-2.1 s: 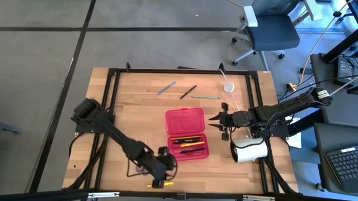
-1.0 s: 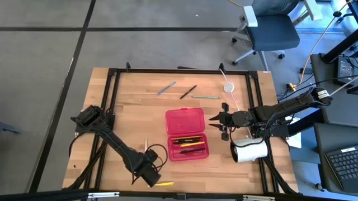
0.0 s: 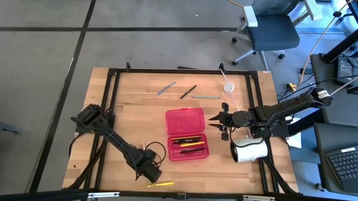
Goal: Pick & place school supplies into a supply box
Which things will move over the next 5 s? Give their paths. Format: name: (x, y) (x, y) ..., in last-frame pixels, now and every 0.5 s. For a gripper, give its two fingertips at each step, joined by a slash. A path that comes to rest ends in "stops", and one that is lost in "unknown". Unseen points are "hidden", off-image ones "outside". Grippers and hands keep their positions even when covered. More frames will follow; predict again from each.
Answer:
blue-handled scissors: (144, 157) (144, 158) hidden hidden hidden hidden hidden hidden (189, 144) stops
robot's left gripper: (143, 170)/(146, 172) (139, 169)/(141, 171) (136, 166)/(137, 167) (137, 165)/(138, 166) (138, 162)/(138, 163) (149, 155)/(150, 155) (173, 145)/(173, 146) (178, 147)/(178, 147) (176, 149)/(176, 149) stops

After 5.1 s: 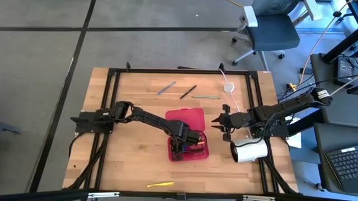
robot's left gripper: (176, 148)/(176, 150) (177, 146)/(177, 151) (176, 142)/(175, 148) (177, 125)/(177, 132) (169, 114)/(169, 121) stops
robot's right gripper: (211, 126)/(211, 122) (211, 126)/(211, 122) (212, 124)/(212, 120) (212, 119)/(213, 115) (215, 106)/(217, 103) (221, 98)/(224, 95) (219, 96)/(221, 94) (218, 95)/(220, 93) (217, 94)/(220, 92) (217, 95)/(220, 91) (217, 98)/(220, 94)

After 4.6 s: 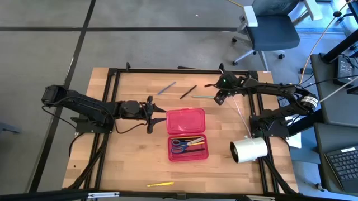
teal pencil: (206, 97) (206, 97) (206, 97) (207, 95) (208, 93) (210, 95) (213, 98) stops
robot's right gripper: (217, 94)/(220, 91) (216, 100)/(219, 96) (217, 98)/(219, 94) (217, 101)/(219, 99) (218, 102)/(218, 101) (219, 104)/(219, 103) (224, 106)/(225, 106) (223, 107)/(223, 107) (221, 106)/(222, 105) (222, 103)/(226, 98) (225, 104)/(229, 99)

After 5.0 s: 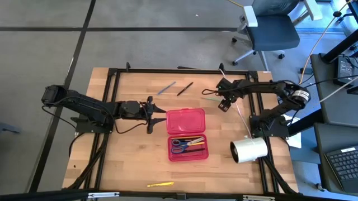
teal pencil: (214, 100) (214, 100) (213, 102) (213, 102) (213, 102) (213, 103) (213, 105) (213, 109) stops
robot's right gripper: (225, 104)/(229, 99) (226, 107)/(228, 105) (224, 113)/(226, 110) (224, 114)/(226, 111) (225, 112)/(225, 111) (225, 113)/(226, 112) (226, 114)/(227, 114) (225, 116)/(226, 115) (225, 116)/(225, 115) (226, 117)/(226, 117) (228, 119)/(230, 116)

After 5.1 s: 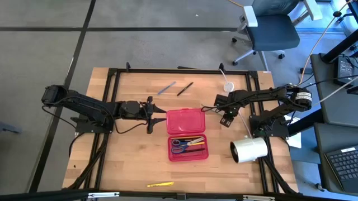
teal pencil: (213, 111) (213, 111) (213, 111) (213, 110) (213, 108) (213, 108) (214, 102) (212, 95) (196, 116) (188, 140) (187, 148)
robot's right gripper: (228, 120)/(230, 116) (228, 120)/(230, 117) (228, 120)/(230, 117) (228, 120)/(228, 119) (228, 119)/(228, 119) (227, 117)/(227, 117) (227, 116)/(227, 116) (225, 107)/(226, 107) (211, 124)/(211, 123) (207, 146)/(207, 146) (206, 152)/(206, 152)

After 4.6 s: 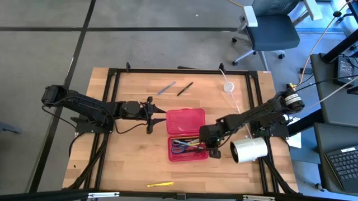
teal pencil: (187, 144) (187, 149) (187, 153) (187, 157) stops
robot's left gripper: (166, 113)/(167, 119) (166, 113)/(166, 119) (168, 111)/(168, 118) (169, 118)/(168, 124) (170, 135)/(170, 142) (175, 159)/(175, 166) (167, 178)/(167, 184) (166, 181)/(165, 187) (164, 182)/(164, 187) (164, 179)/(164, 181) (164, 175)/(164, 176)
robot's right gripper: (207, 150)/(207, 149) (206, 152)/(206, 151) (206, 151)/(206, 148) (214, 135)/(214, 132) (215, 128)/(215, 125) (215, 122)/(215, 120) stops

